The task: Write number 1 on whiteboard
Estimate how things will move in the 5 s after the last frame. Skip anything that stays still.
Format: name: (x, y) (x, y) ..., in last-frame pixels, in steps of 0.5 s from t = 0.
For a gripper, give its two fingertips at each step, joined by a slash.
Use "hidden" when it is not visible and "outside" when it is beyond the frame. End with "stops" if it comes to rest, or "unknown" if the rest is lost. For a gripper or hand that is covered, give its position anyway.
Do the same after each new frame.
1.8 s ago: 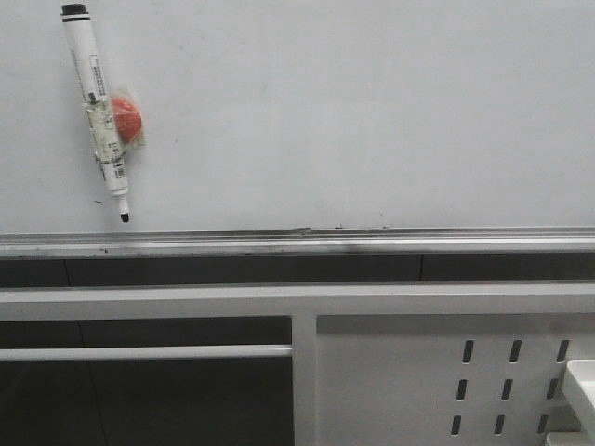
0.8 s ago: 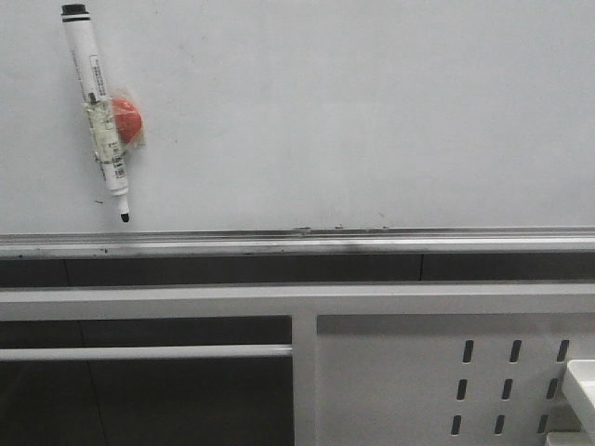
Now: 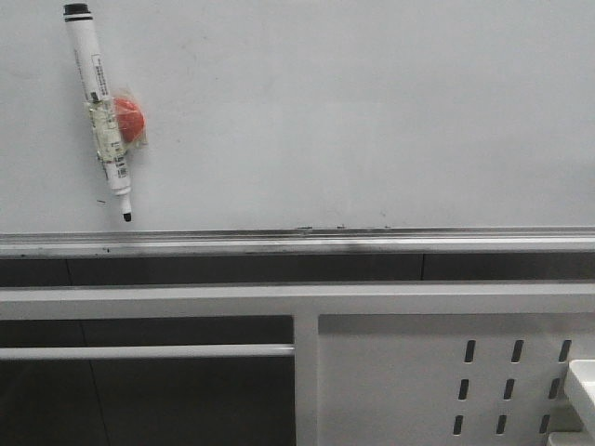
white marker with taped red magnet: (101, 113) (101, 113) (101, 113) (101, 113) (101, 113) (101, 113) (101, 113) (101, 113) (103, 113) (128, 123) (220, 184)
left gripper: outside outside outside outside outside (117, 212)/(74, 200) (145, 172)/(81, 154) (144, 165)/(86, 149) (154, 169)/(103, 155) (168, 191)/(120, 178) (243, 268)/(201, 247)

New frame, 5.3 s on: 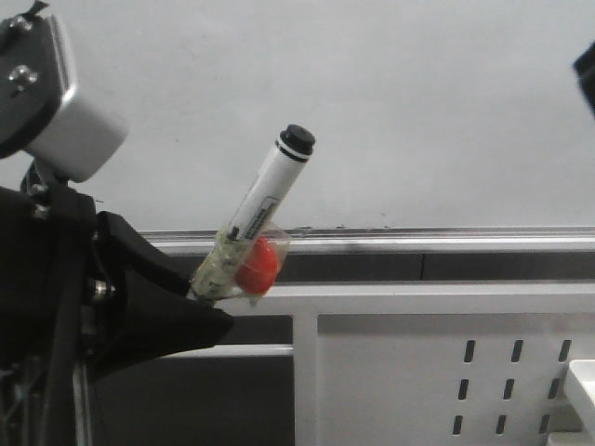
white marker with taped red magnet: (232, 247) (227, 206) (226, 196) (221, 201) (223, 194) (214, 180) (303, 41) (353, 0) (354, 0) (355, 0) (340, 75)
left gripper: (228, 323)/(192, 292) (201, 288)/(175, 243) (205, 271)/(179, 225) (202, 276)/(177, 229) (205, 272)/(179, 223) (229, 166)/(188, 93) (156, 111)/(113, 54) outside outside outside outside
right gripper: (586, 93)/(578, 67) (325, 193)/(348, 119) (244, 171)/(260, 136) (253, 160)/(264, 115) (253, 156)/(266, 113) (244, 132)/(255, 108) (350, 7)/(353, 0) outside outside outside (377, 43)/(383, 22)

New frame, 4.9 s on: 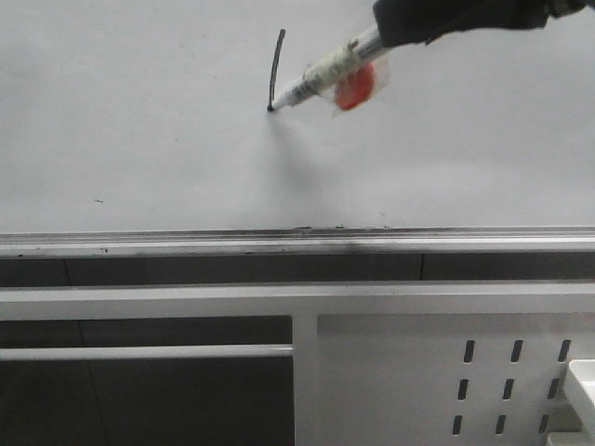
white marker with taped red magnet: (344, 61) (323, 134) (300, 164) (268, 128) (257, 121) (233, 119) (206, 115) (178, 111) (64, 62) (113, 126) (106, 124)
left gripper: outside outside (127, 156)/(104, 115) (199, 223)/(165, 155) (238, 207)/(207, 152) (225, 196)/(193, 152) (201, 192)/(166, 157) (177, 188)/(140, 162) (90, 116)/(49, 106) (134, 174)/(91, 169) (132, 172)/(86, 162)
right gripper: (381, 30)/(387, 9) (361, 99)/(369, 76) (341, 118)/(344, 91) (310, 71)/(300, 44) (300, 62)/(286, 36) outside outside outside outside outside outside

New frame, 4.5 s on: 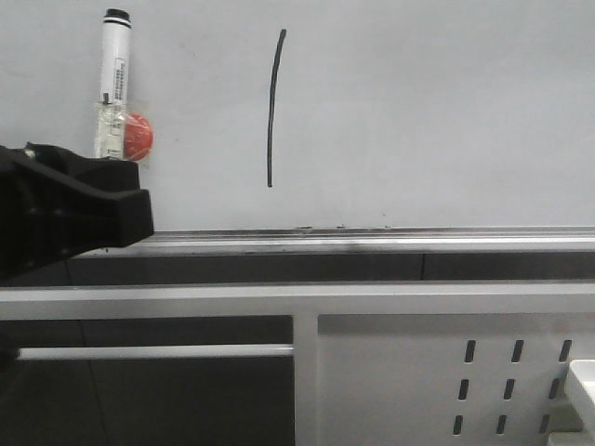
white marker with taped red magnet: (113, 126) (106, 124) (99, 122) stops
left gripper: (134, 175)/(91, 169) (132, 172)/(86, 162) (130, 169)/(80, 154) (115, 177)/(70, 164) (100, 184)/(60, 174) (85, 191)/(50, 184) (107, 183)/(73, 175) (152, 153)/(114, 142) (145, 33)/(108, 15) outside outside

